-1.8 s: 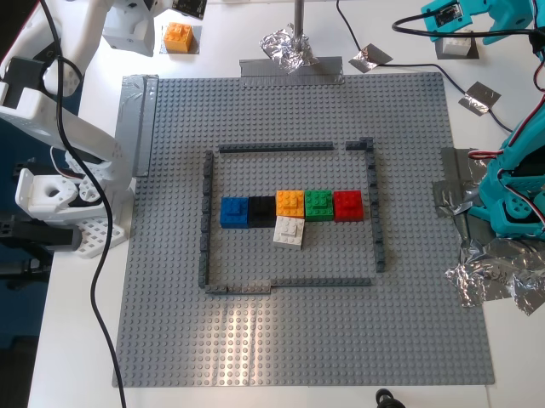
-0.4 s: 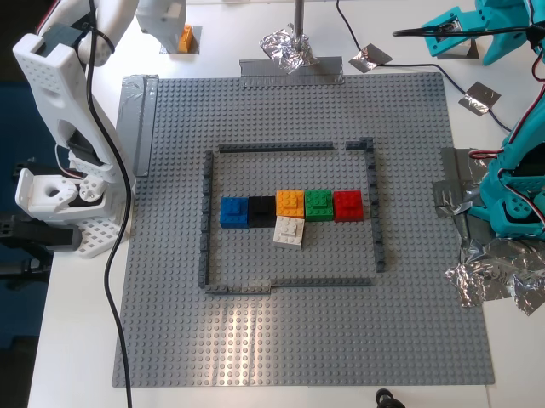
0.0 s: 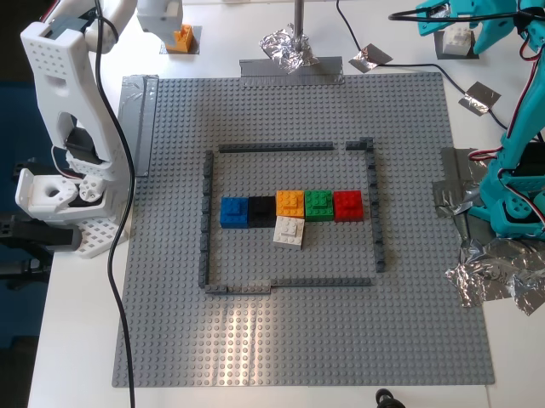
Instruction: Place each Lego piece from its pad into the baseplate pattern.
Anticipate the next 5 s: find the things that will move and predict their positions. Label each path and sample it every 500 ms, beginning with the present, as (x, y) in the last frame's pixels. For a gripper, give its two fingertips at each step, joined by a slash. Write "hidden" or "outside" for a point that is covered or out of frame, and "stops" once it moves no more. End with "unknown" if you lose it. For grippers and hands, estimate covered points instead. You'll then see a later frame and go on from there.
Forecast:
orange Lego brick: (179, 38) (178, 38) (178, 39) (178, 39) (181, 39) (199, 38) (220, 77) (246, 130) (267, 158) (284, 176) (288, 180)
left gripper: (173, 44)/(181, 28) (173, 37)/(180, 28) (174, 39)/(181, 30) (174, 40)/(181, 30) (177, 40)/(184, 30) (194, 37)/(203, 26) (213, 74)/(227, 63) (237, 126)/(253, 119) (257, 154)/(275, 151) (275, 172)/(293, 170) (279, 176)/(297, 174)
right gripper: (476, 53)/(454, 27) (466, 42)/(452, 25) (462, 45)/(454, 28) (460, 46)/(454, 29) (459, 47)/(454, 31) (460, 49)/(455, 34) (456, 50)/(452, 35) (448, 44)/(444, 31) (433, 45)/(427, 33) (414, 54)/(405, 43) (408, 59)/(398, 48)

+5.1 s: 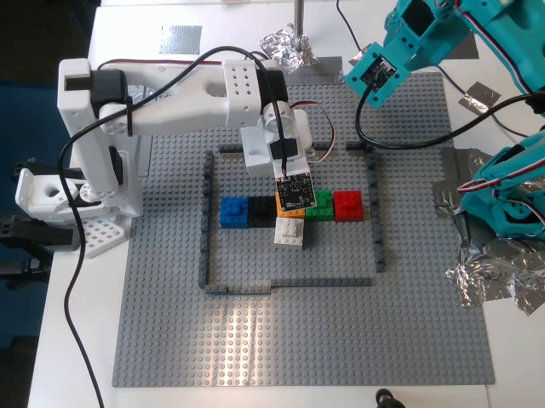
white Lego brick: hidden hidden hidden (378, 133) (381, 151) (372, 176) (369, 207) (354, 230) (330, 246) (311, 256) (301, 258)
left gripper: (279, 176)/(297, 174) (278, 174)/(296, 172) (278, 176)/(297, 173) (277, 178)/(298, 175) (278, 160)/(305, 154) (205, 69)/(217, 60) (150, 32)/(154, 21) (134, 42)/(138, 30) (141, 52)/(146, 38) (141, 48)/(145, 35) (139, 48)/(143, 35)
right gripper: (408, 60)/(398, 49) (401, 86)/(389, 76) (395, 104)/(383, 96) (390, 122)/(376, 115) (391, 148)/(376, 143) (382, 172)/(366, 170) (379, 203)/(362, 202) (362, 226)/(345, 226) (338, 241)/(321, 241) (319, 251)/(302, 251) (309, 254)/(292, 255)

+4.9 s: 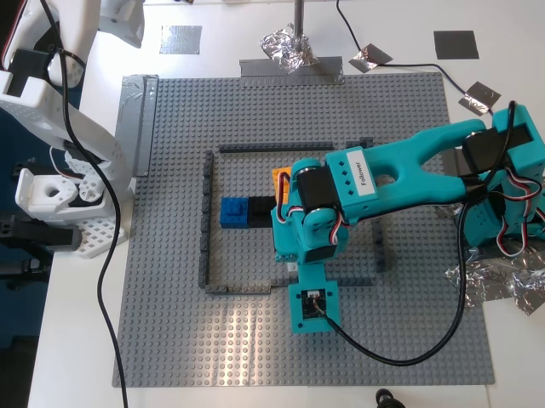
white Lego brick: (301, 258) (297, 261) (295, 259) (294, 258) (291, 261) stops
left gripper: (139, 48)/(143, 34) (138, 50)/(142, 37) (137, 52)/(141, 38) (141, 52)/(145, 38) (139, 53)/(143, 39) (140, 52)/(145, 38) (141, 51)/(146, 37) (145, 49)/(149, 35) (151, 47)/(155, 33) (147, 48)/(151, 35) (139, 44)/(143, 30)
right gripper: (310, 253)/(293, 254) (306, 257)/(289, 258) (303, 256)/(286, 257) (302, 255)/(285, 256) (300, 258)/(283, 258) (299, 258)/(282, 258) (298, 257)/(270, 258) (298, 253)/(253, 256) (304, 242)/(259, 244) (314, 214)/(272, 213) (341, 150)/(306, 138)

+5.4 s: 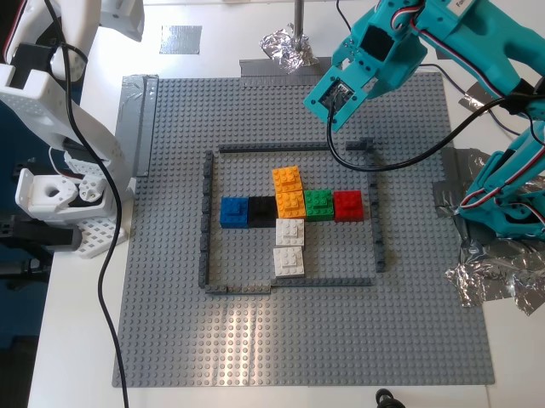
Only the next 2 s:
right gripper: (371, 96)/(342, 73) (415, 70)/(390, 45) (458, 44)/(437, 16) (478, 36)/(459, 7) (487, 34)/(468, 4)

